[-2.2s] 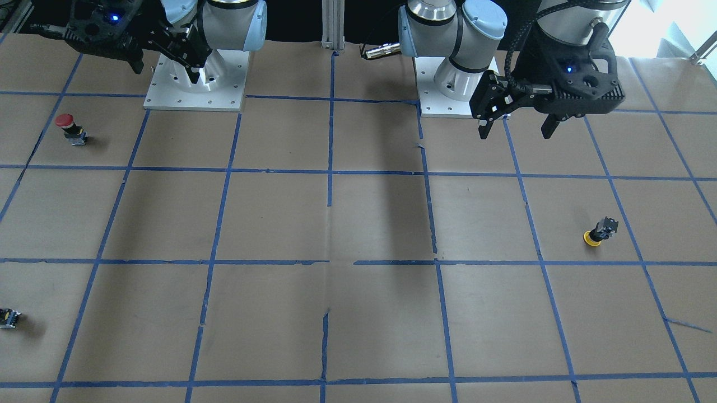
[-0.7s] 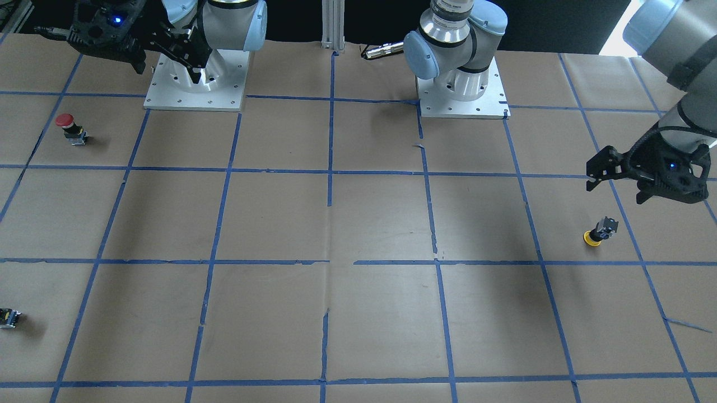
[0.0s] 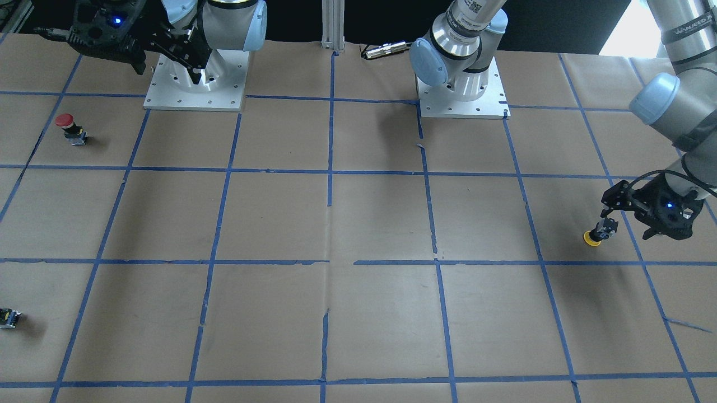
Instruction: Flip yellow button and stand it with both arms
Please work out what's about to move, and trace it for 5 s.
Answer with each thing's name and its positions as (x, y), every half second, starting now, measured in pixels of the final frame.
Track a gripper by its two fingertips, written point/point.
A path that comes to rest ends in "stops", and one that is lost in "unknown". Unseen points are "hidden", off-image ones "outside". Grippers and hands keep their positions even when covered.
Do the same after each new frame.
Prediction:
yellow push button: (600, 232) (603, 233) (606, 233) (574, 222) (485, 190) (395, 159) (325, 103) (315, 89) (310, 82) (306, 76) (306, 76)
robot's left gripper: (641, 235)/(602, 216) (626, 236)/(592, 217) (618, 235)/(602, 226) (612, 231)/(598, 223) (518, 209)/(506, 200) (406, 160)/(396, 150) (343, 106)/(337, 91) (323, 83)/(321, 66) stops
robot's right gripper: (195, 80)/(144, 71) (196, 81)/(144, 72) (196, 81)/(145, 72) (196, 81)/(145, 73) (192, 85)/(141, 75) (192, 112)/(142, 103) (208, 131)/(174, 116) (209, 141)/(196, 118) (235, 114)/(231, 89) (261, 108)/(255, 81) (280, 97)/(273, 71)

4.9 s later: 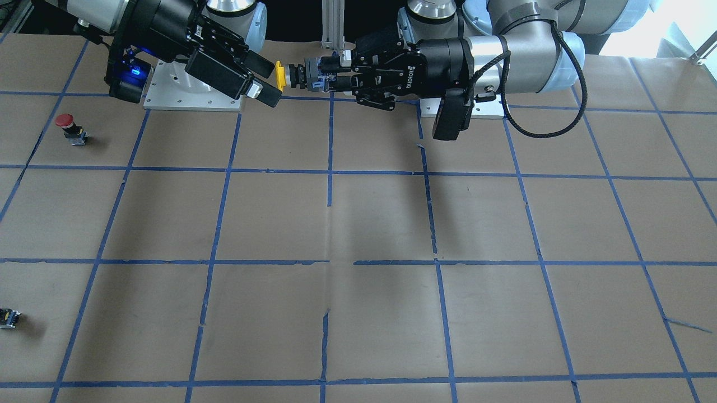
yellow push button: (306, 76) (305, 78) (305, 79) (294, 90) (283, 100) (212, 125) (131, 156) (79, 182) (48, 198) (38, 207) (37, 212)
robot's left gripper: (322, 83)/(320, 67) (322, 85)/(321, 68) (322, 85)/(320, 69) (324, 88)/(321, 65) (336, 102)/(329, 58) (364, 137)/(341, 103) (444, 176)/(403, 158) (523, 164)/(471, 157) (544, 146)/(488, 143) (536, 147)/(480, 145) (542, 147)/(485, 145)
robot's right gripper: (278, 98)/(272, 71) (283, 96)/(276, 70) (288, 93)/(285, 79) (287, 93)/(284, 80) (264, 110)/(261, 98) (207, 133)/(196, 125) (131, 158)/(111, 156) (70, 185)/(47, 188) (55, 195)/(32, 201) (42, 204)/(20, 211) (34, 210)/(13, 217)

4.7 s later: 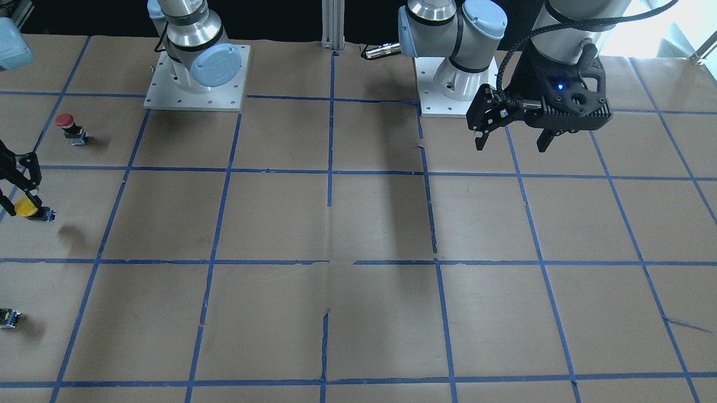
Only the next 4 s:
robot's left gripper: (537, 149)/(481, 147) (543, 146)/(487, 145) (549, 148)/(493, 147) (555, 149)/(500, 149) (559, 149)/(503, 150) (560, 149)/(505, 151) (553, 144)/(499, 148) stops
robot's right gripper: (38, 206)/(16, 213) (37, 209)/(17, 217) (44, 206)/(23, 214) (47, 197)/(8, 210) (26, 178)/outside (21, 161)/outside (116, 124)/(62, 120) (175, 98)/(122, 92) (177, 98)/(123, 92)

